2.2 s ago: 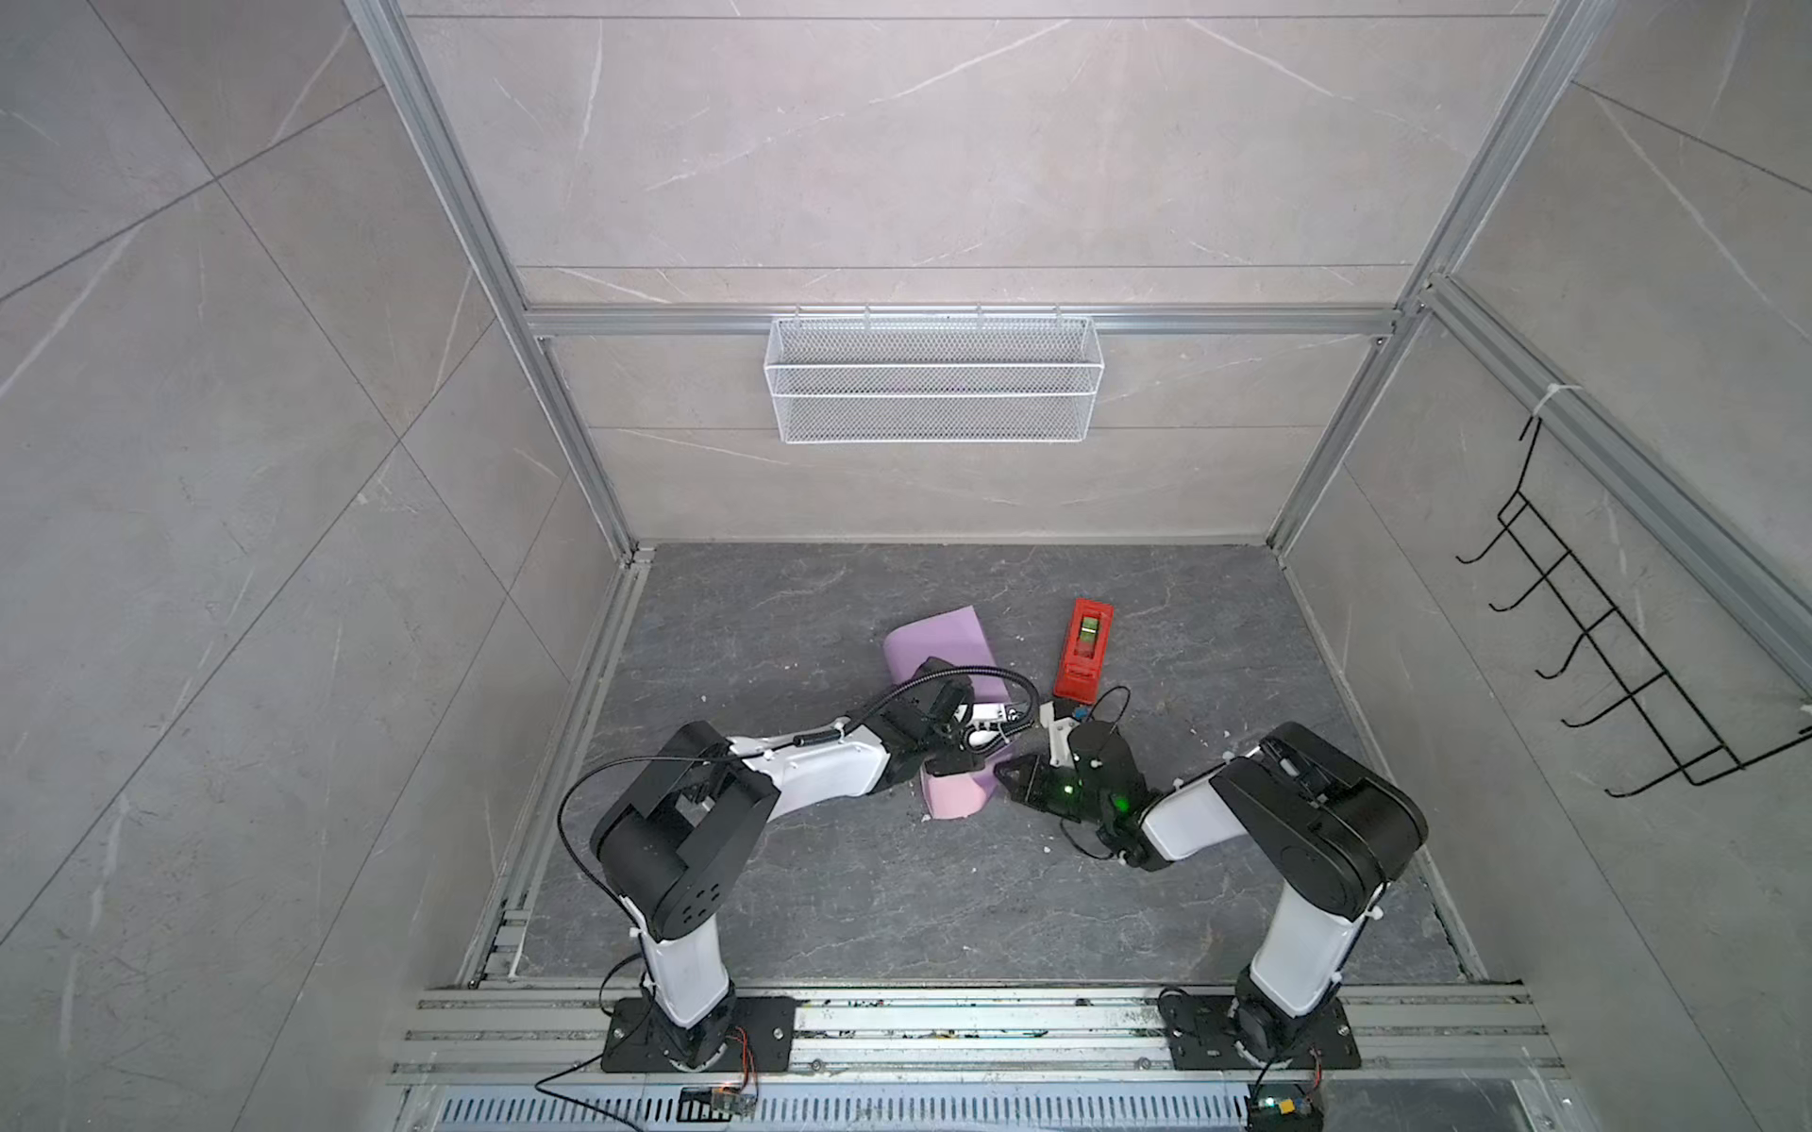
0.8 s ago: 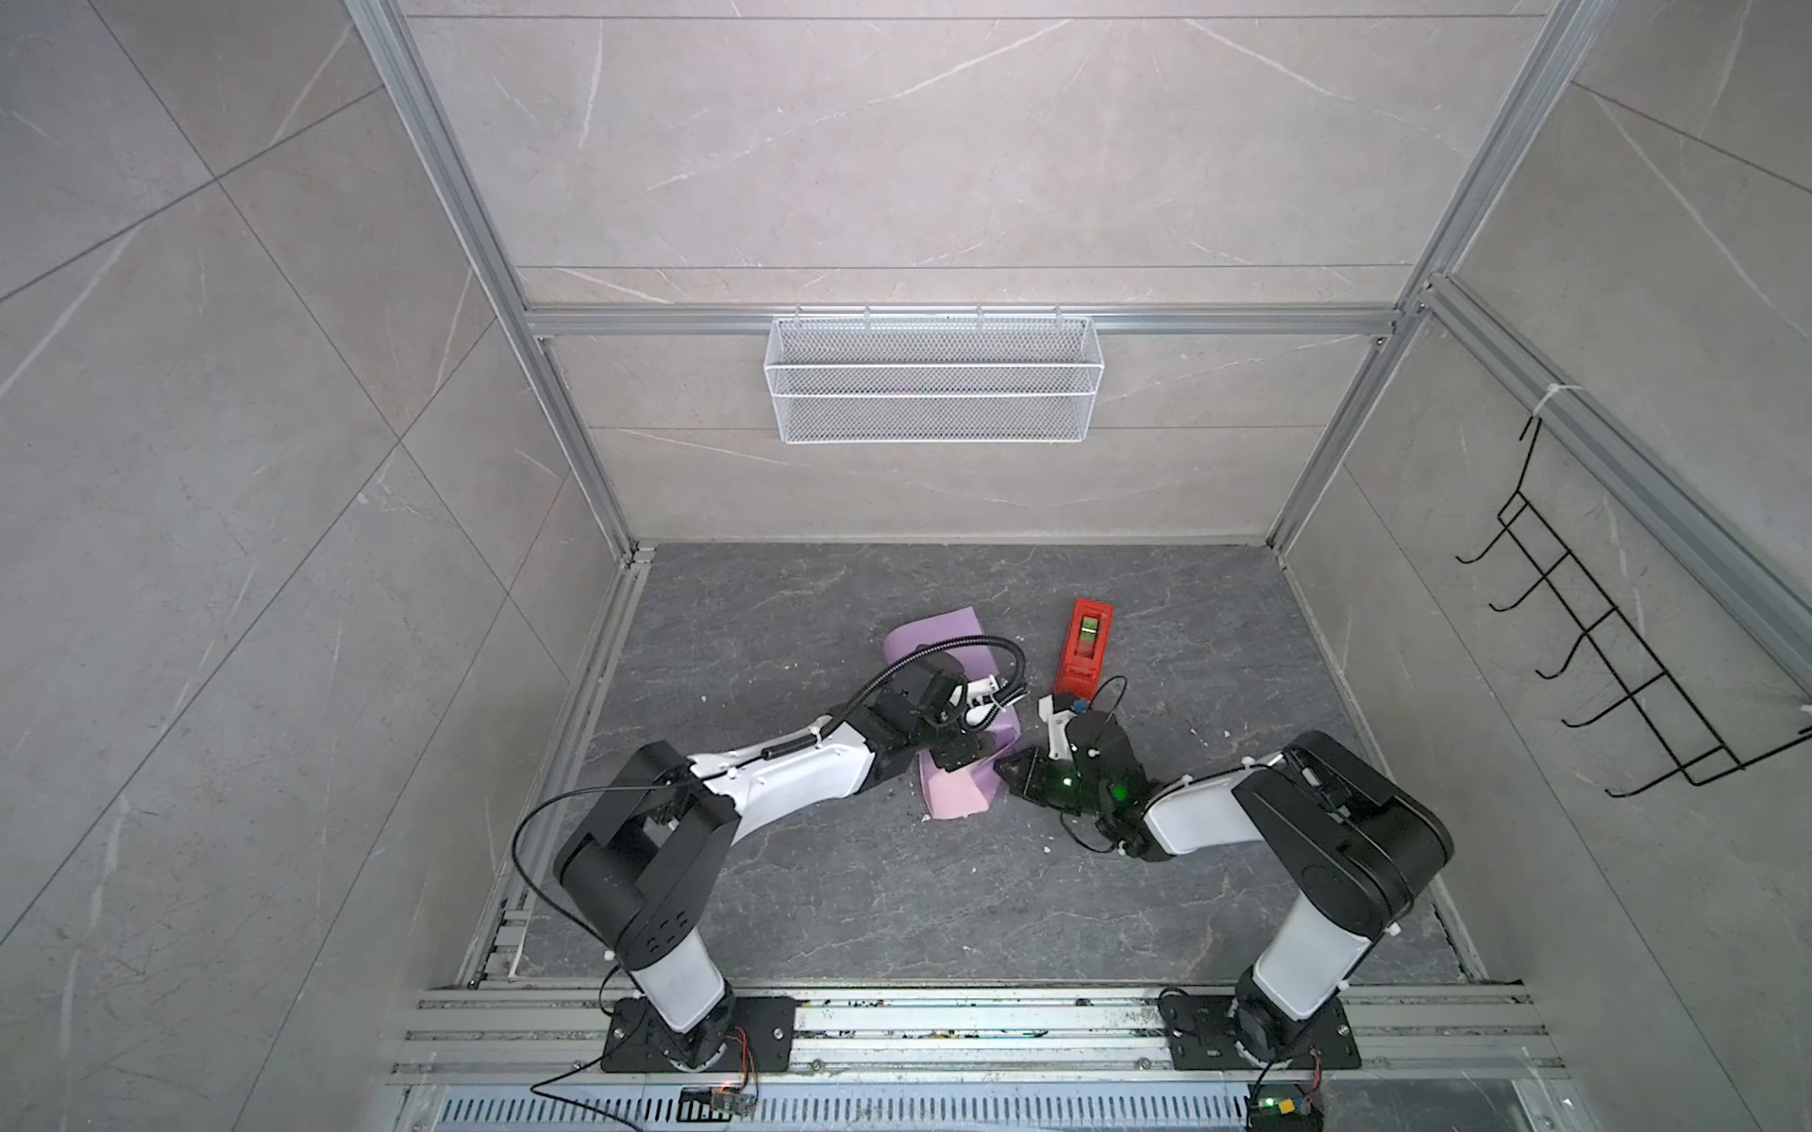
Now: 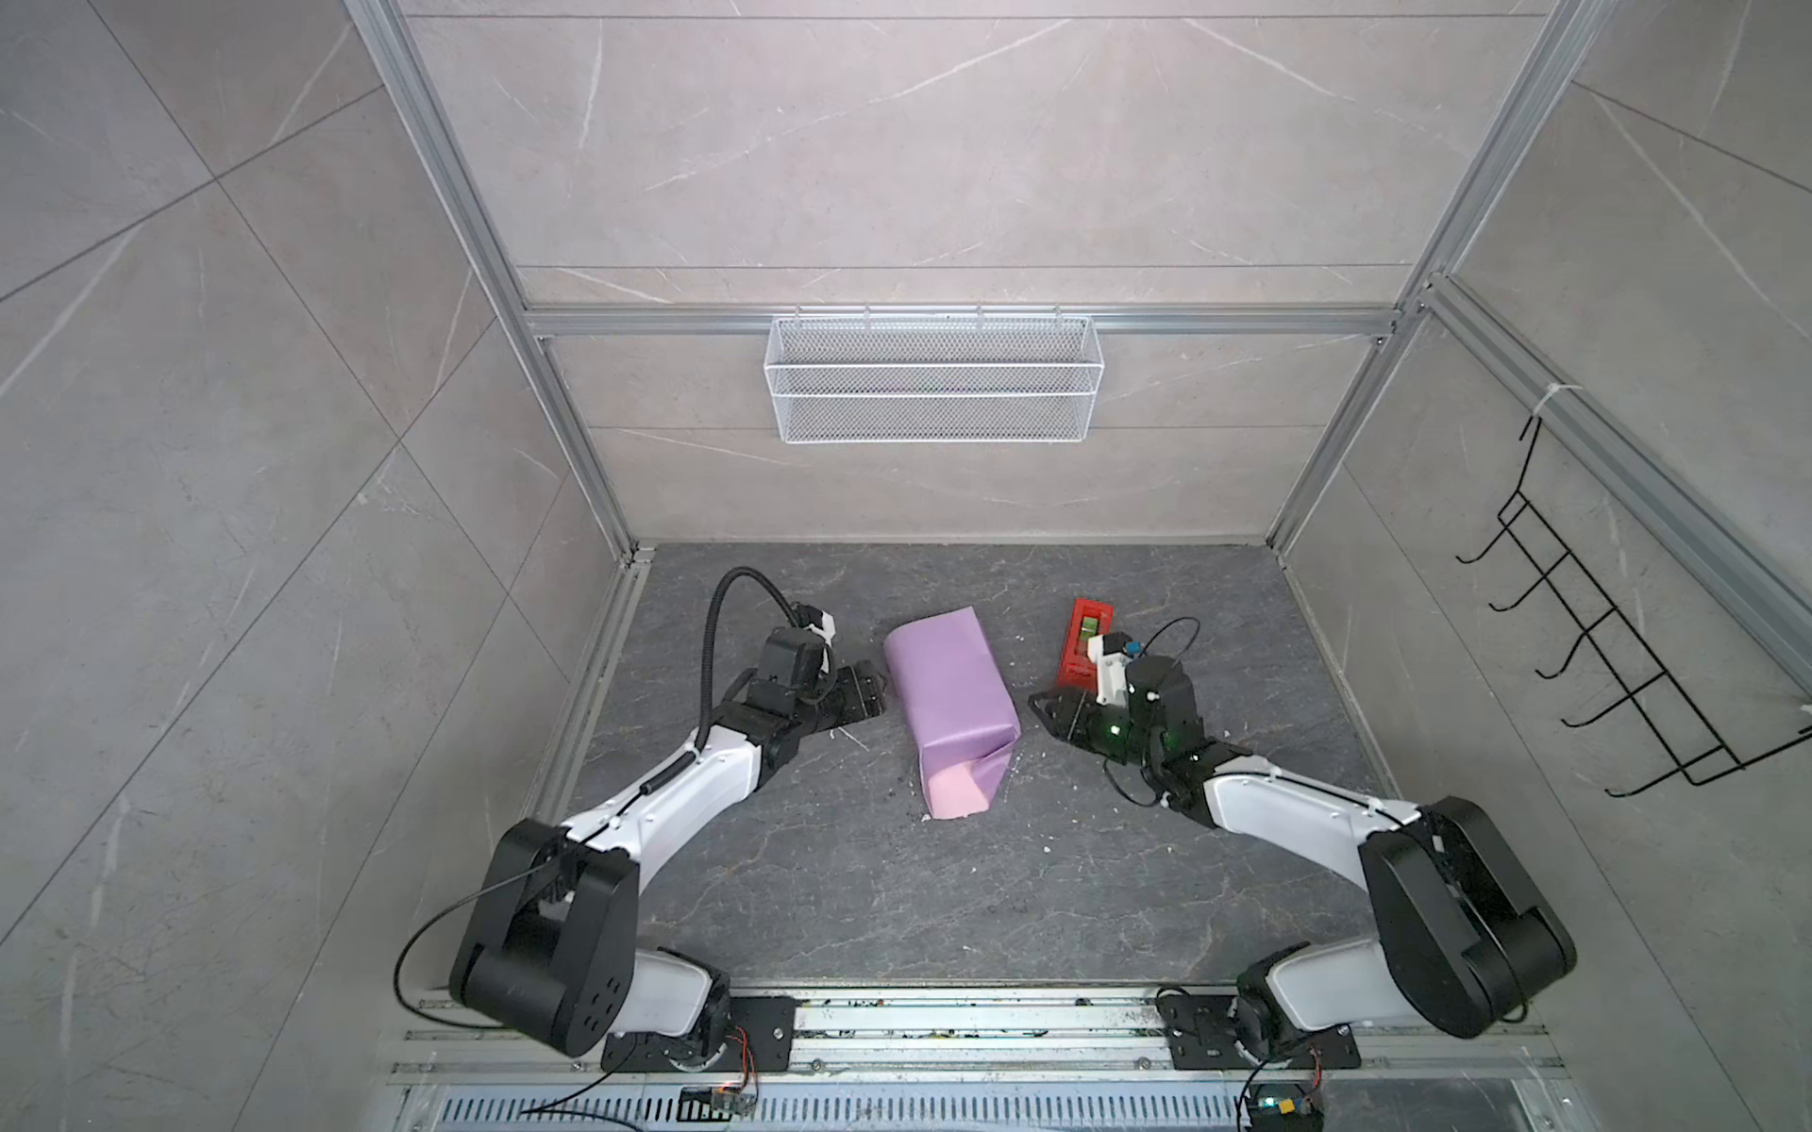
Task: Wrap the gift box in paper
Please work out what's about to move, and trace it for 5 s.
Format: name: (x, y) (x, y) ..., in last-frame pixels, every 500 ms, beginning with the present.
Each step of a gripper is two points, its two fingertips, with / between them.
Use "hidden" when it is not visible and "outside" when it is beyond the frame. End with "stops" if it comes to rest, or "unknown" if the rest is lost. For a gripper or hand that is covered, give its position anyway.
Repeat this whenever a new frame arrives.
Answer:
left gripper: (880, 688)/(880, 705) (926, 691)/(923, 702) (929, 679)/(926, 691) (864, 719)/(861, 730) (874, 748)/(872, 760) (890, 751)/(887, 765) (903, 753)/(900, 768) (914, 755)/(911, 769) (924, 756)/(921, 770) (935, 759)/(931, 772) (943, 765)/(938, 776)
right gripper: (1030, 699)/(1030, 707) (991, 691)/(991, 699) (985, 722)/(985, 730) (952, 713)/(953, 722) (932, 719)/(934, 727) stops

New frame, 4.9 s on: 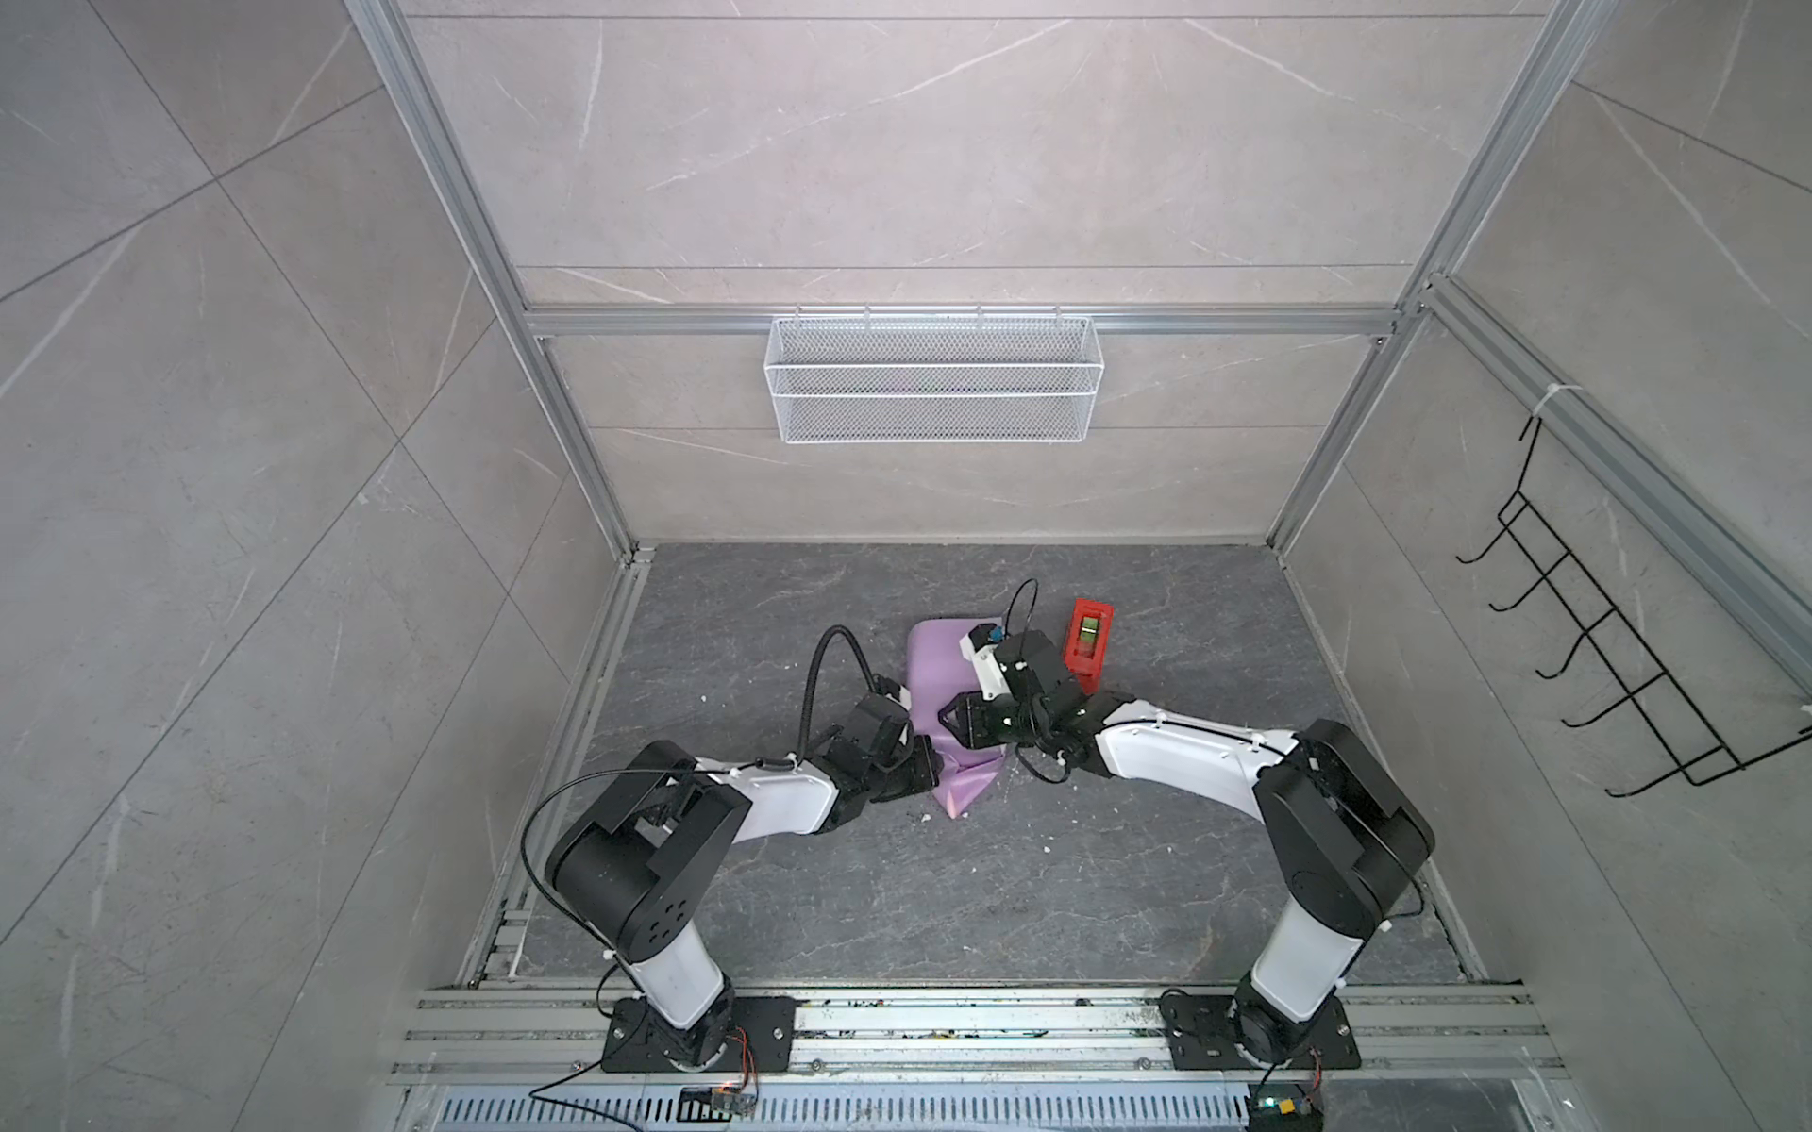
left gripper: (943, 764)/(937, 775) (943, 767)/(940, 778) (934, 770)/(932, 784) (941, 783)/(938, 799) (949, 796)/(946, 813) (960, 807)/(954, 821) (920, 770)/(915, 787) (954, 795)/(948, 812) (974, 801)/(966, 821) stops
right gripper: (937, 713)/(940, 722) (937, 713)/(940, 722) (937, 713)/(940, 722) (937, 713)/(940, 722) (937, 713)/(940, 722) (940, 714)/(943, 722) (982, 722)/(982, 730) (1002, 768)/(1004, 779) (1019, 781)/(1019, 793) (1019, 786)/(1019, 797) (1006, 809)/(1009, 818)

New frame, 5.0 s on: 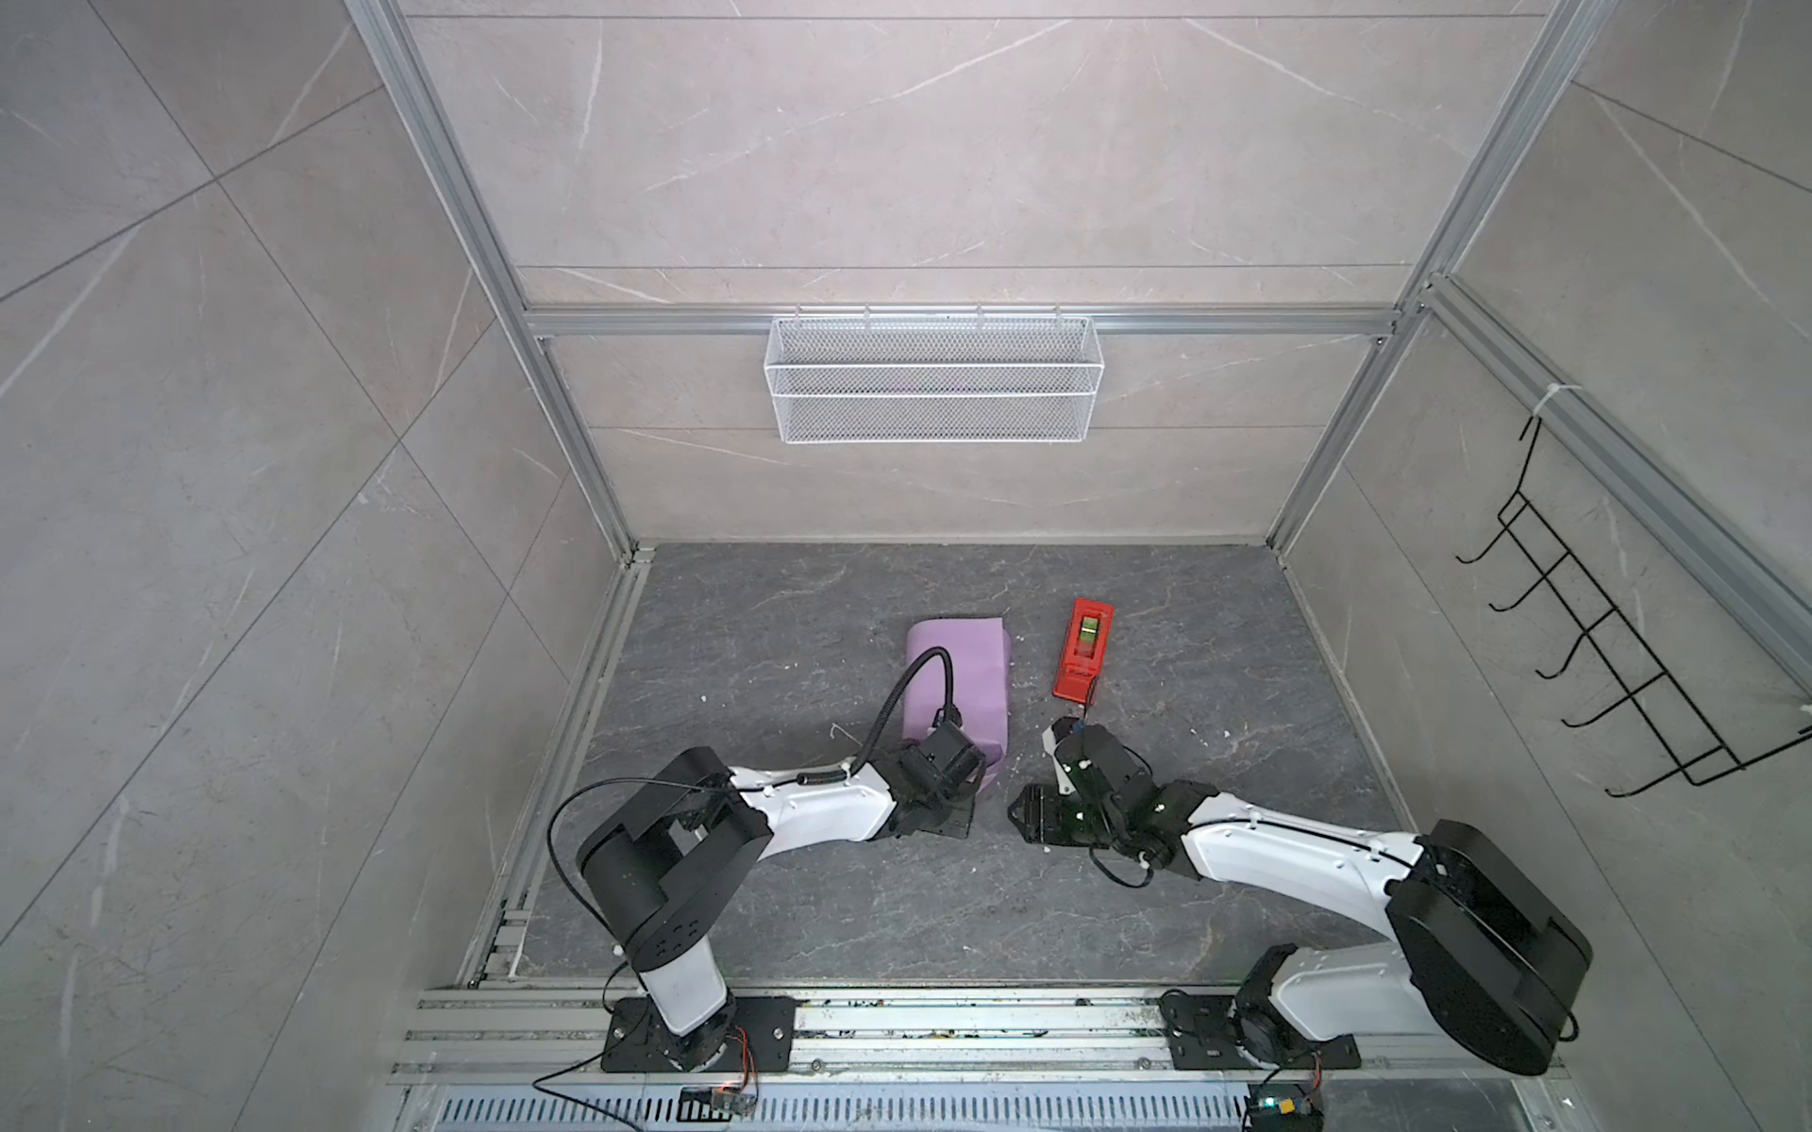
left gripper: (980, 795)/(971, 815) (982, 784)/(974, 807) (977, 778)/(968, 801) (957, 801)/(940, 829) (956, 797)/(935, 827) (954, 793)/(930, 824) (954, 790)/(929, 821) (956, 790)/(931, 821) stops
right gripper: (1008, 809)/(1011, 818) (980, 809)/(982, 821) (974, 801)/(974, 815) (968, 792)/(971, 804) (970, 792)/(972, 804) (971, 792)/(974, 804) (971, 792)/(974, 804) (971, 792)/(974, 804) (971, 792)/(974, 804) (971, 792)/(974, 804) (1009, 769)/(1012, 780)

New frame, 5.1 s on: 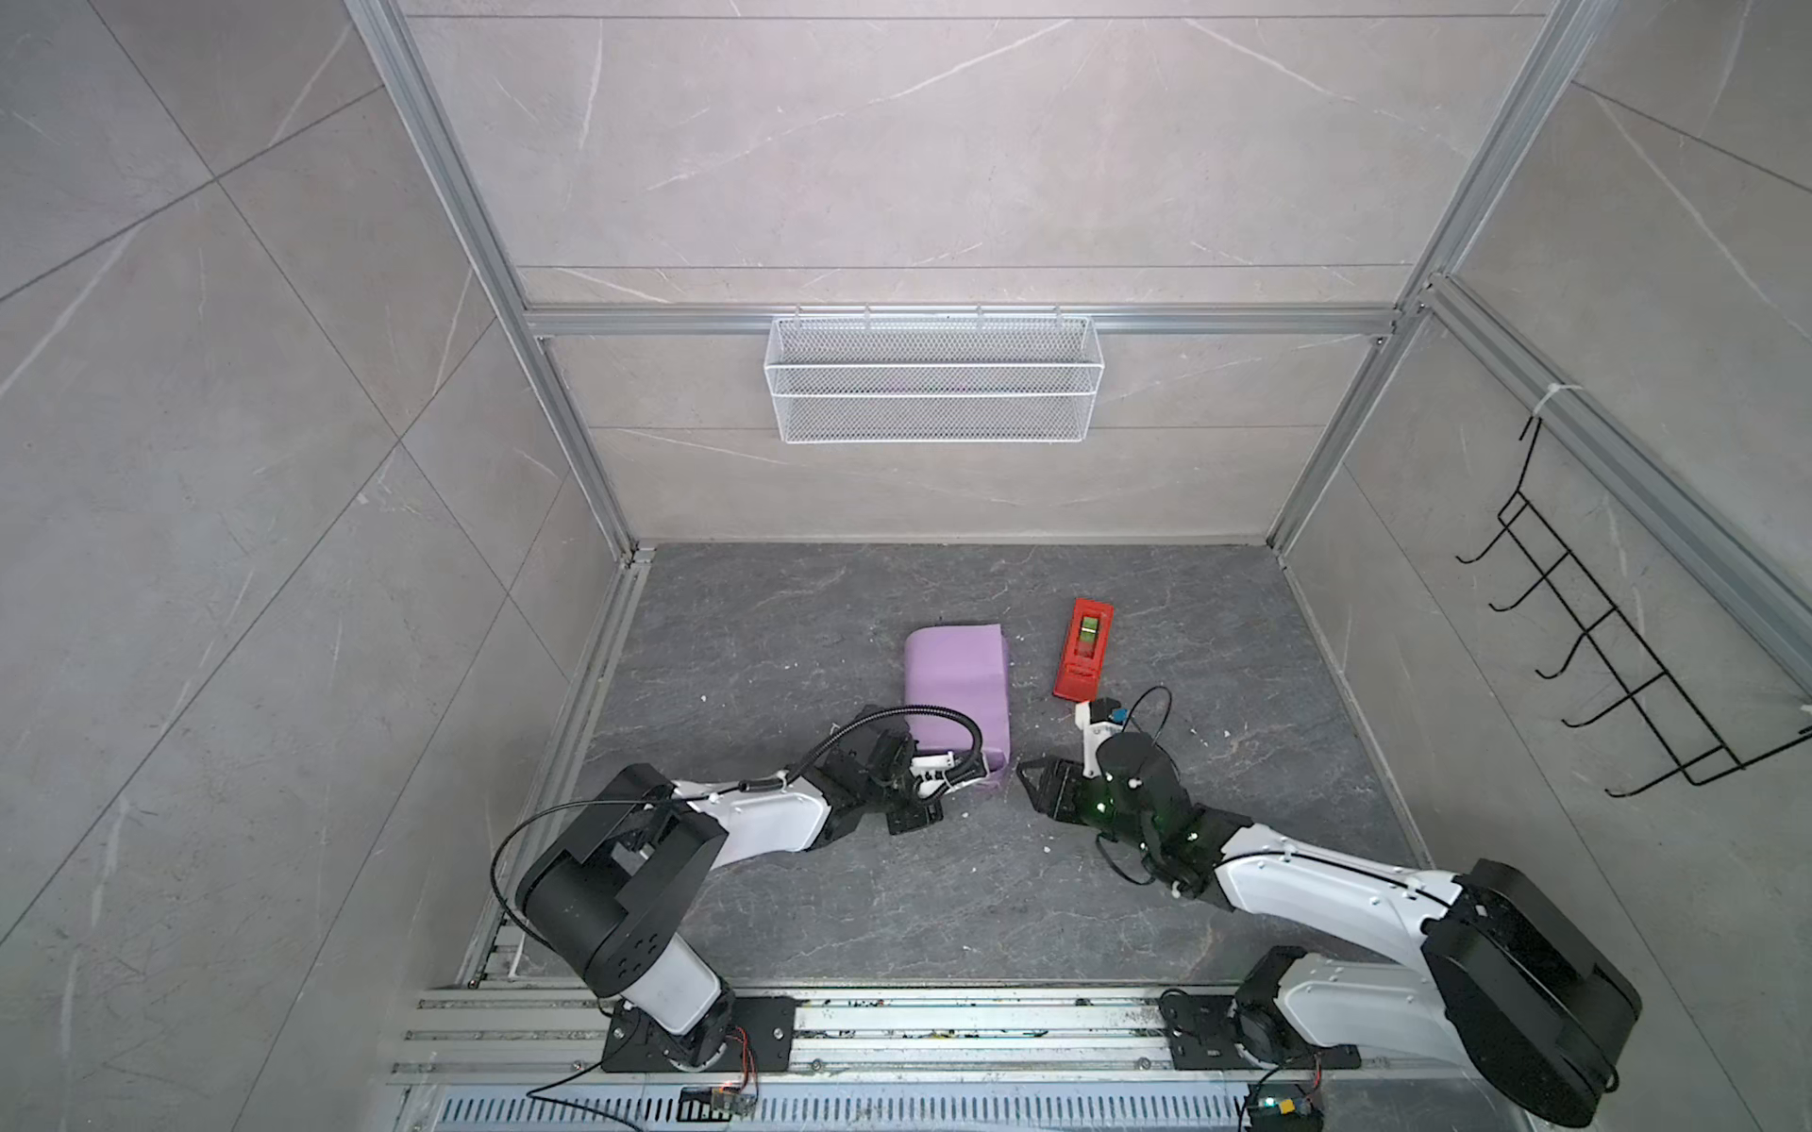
right gripper: (1016, 764)/(1019, 775) (991, 719)/(991, 739) (997, 727)/(997, 750) (999, 730)/(999, 753) (1004, 755)/(1011, 785) (986, 804)/(1008, 842) (980, 783)/(1000, 823) stops

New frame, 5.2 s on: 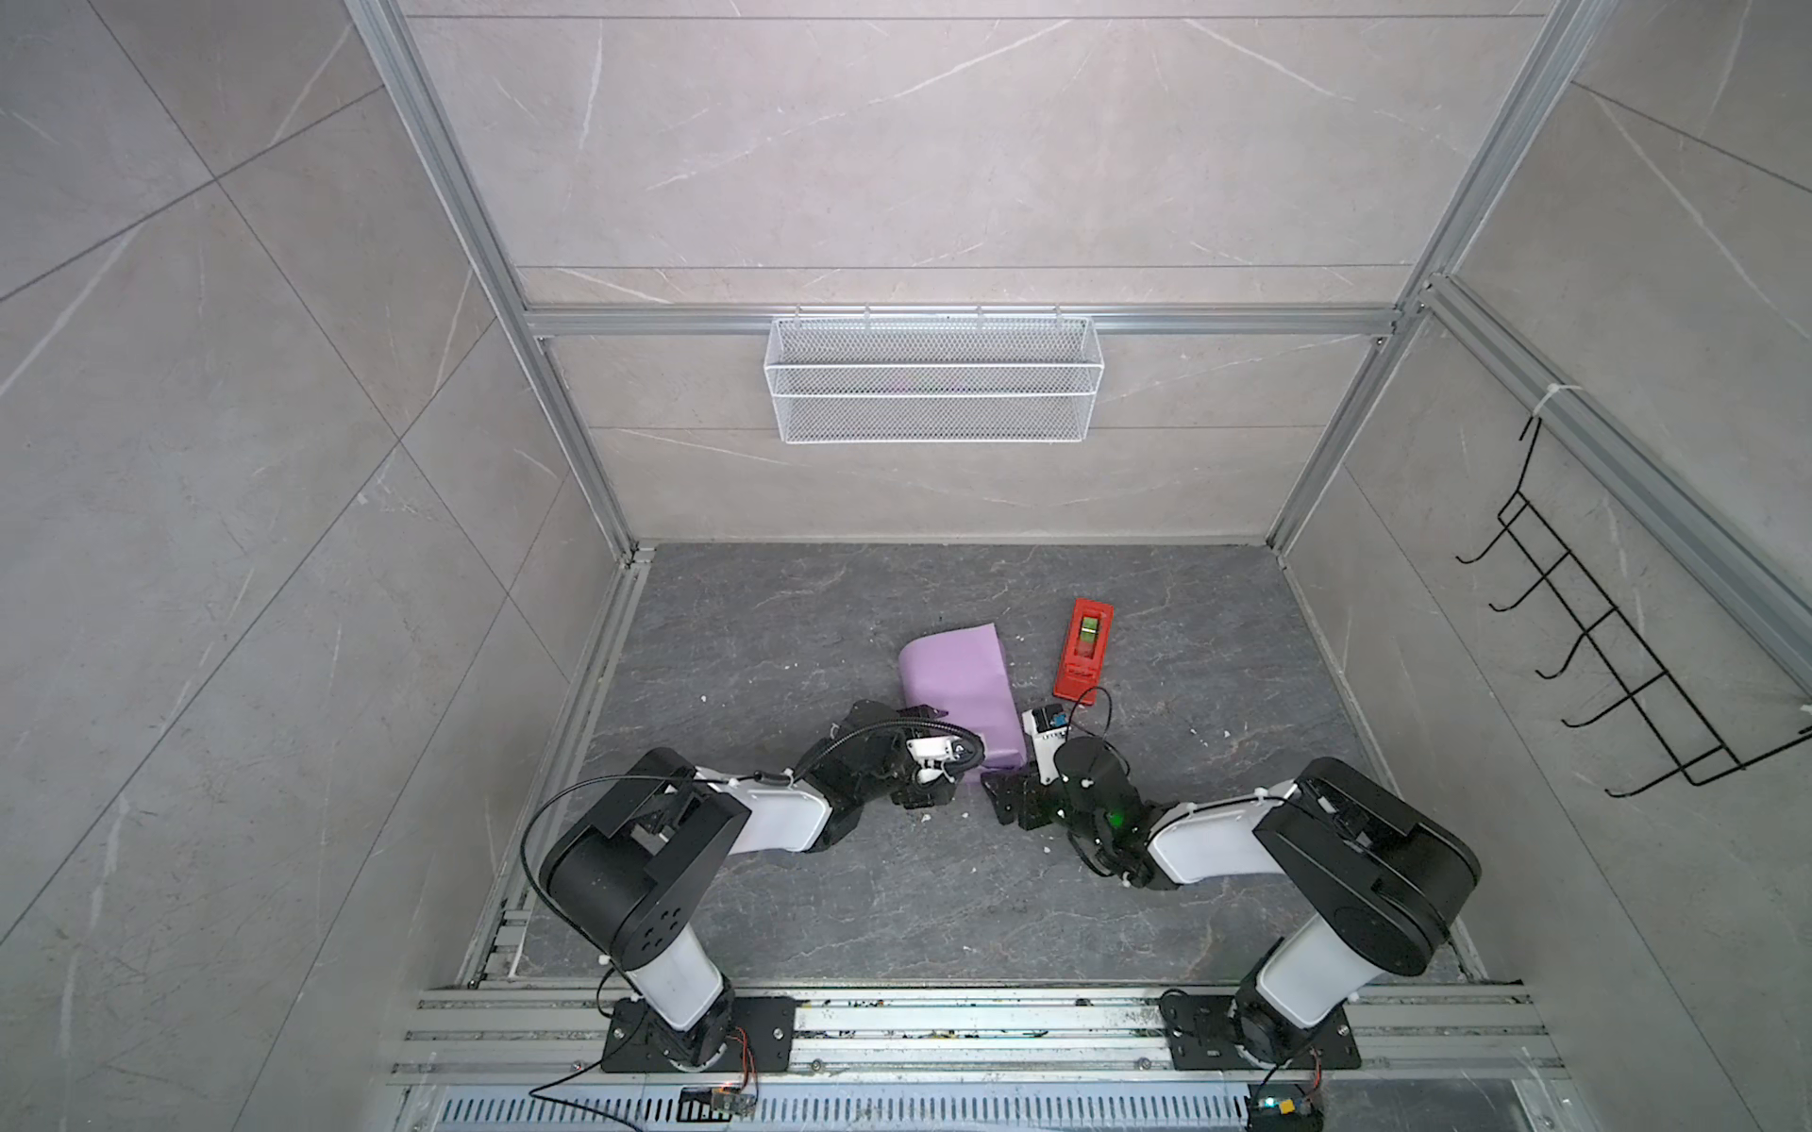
right gripper: (980, 775)/(999, 821) (977, 772)/(996, 817) (974, 770)/(994, 809) (1001, 754)/(1019, 797) (1063, 693)/(1080, 728) (1089, 652)/(1105, 678) (1082, 640)/(1096, 662) (1079, 645)/(1093, 664) (1076, 650)/(1091, 665) (1078, 651)/(1083, 658) (1077, 642)/(1079, 648)

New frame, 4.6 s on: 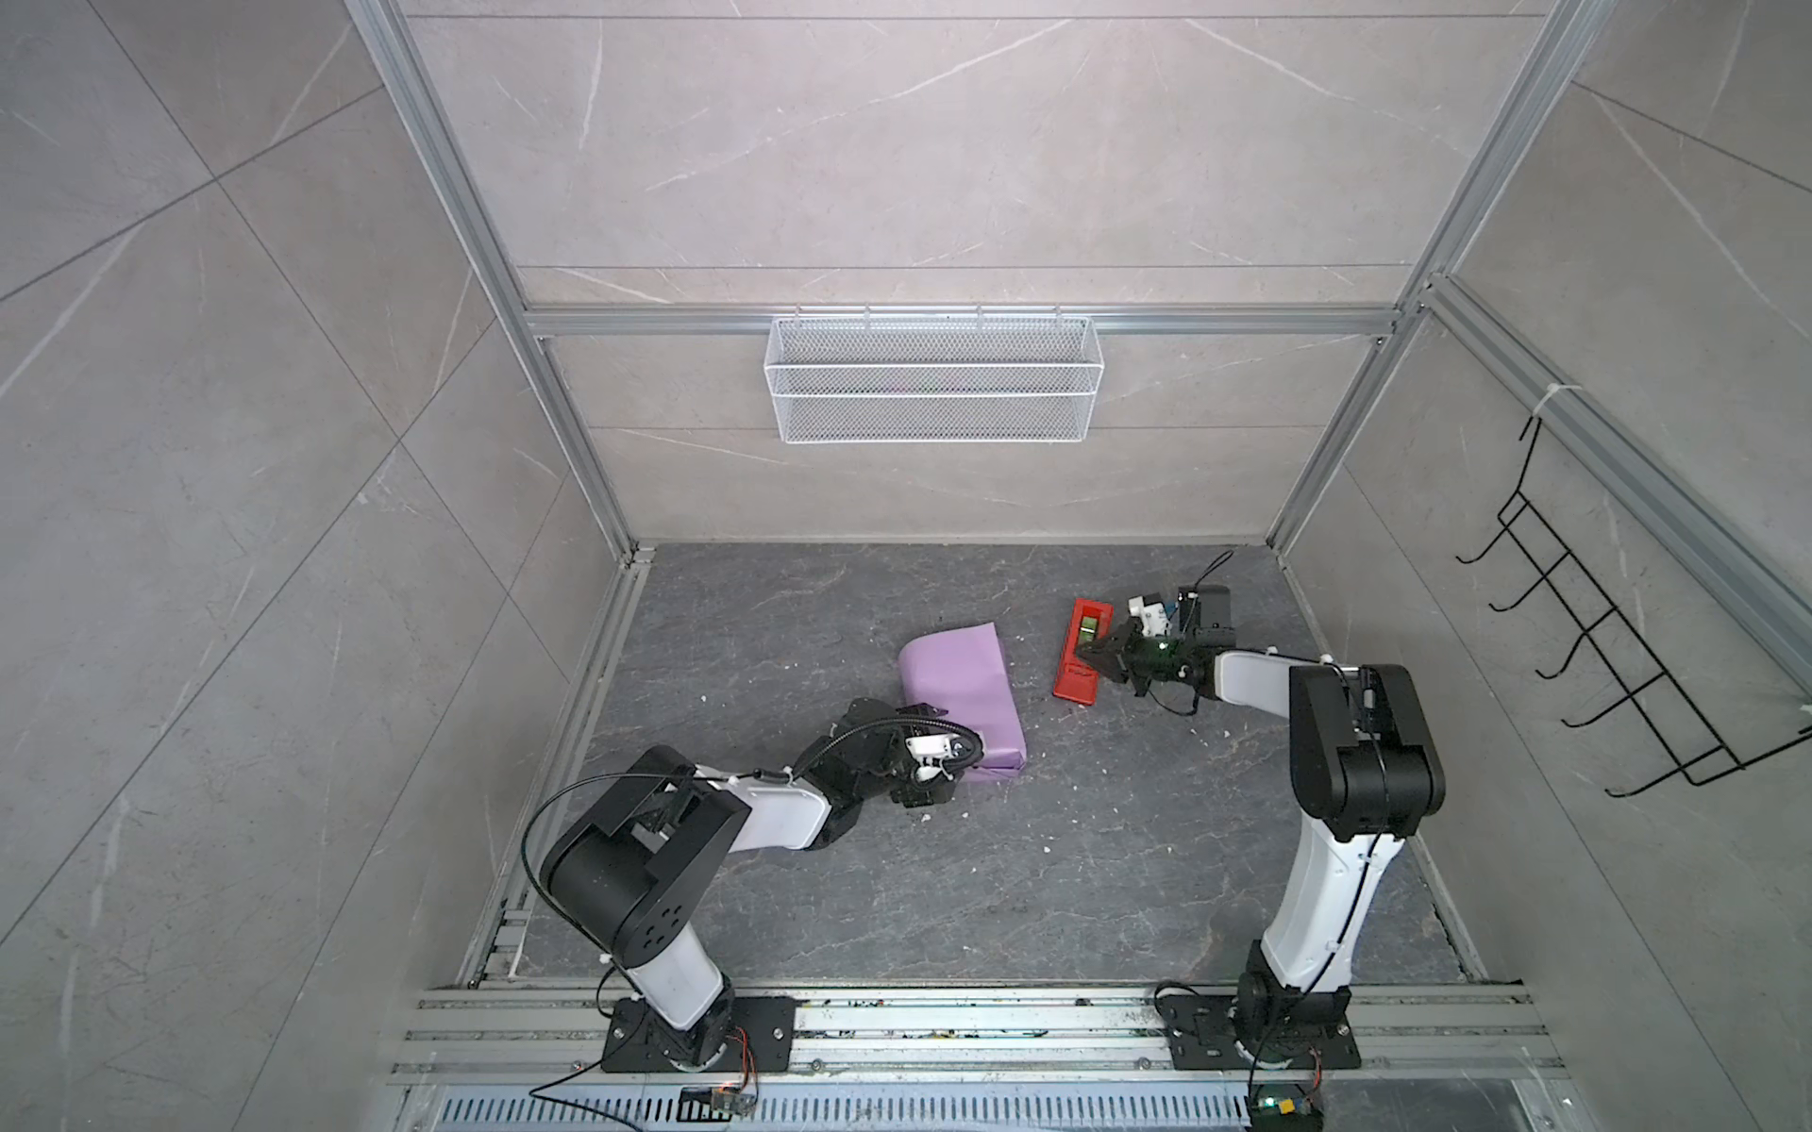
right gripper: (1079, 651)/(1082, 657) (1076, 640)/(1079, 645) (1076, 634)/(1079, 639) (1077, 619)/(1080, 625) (1078, 605)/(1080, 611) (1072, 648)/(1075, 654) (1070, 689)/(1073, 695) (1069, 700)/(1071, 706) (1067, 705)/(1069, 711) (1065, 710)/(1067, 716) (1072, 727)/(1074, 732)

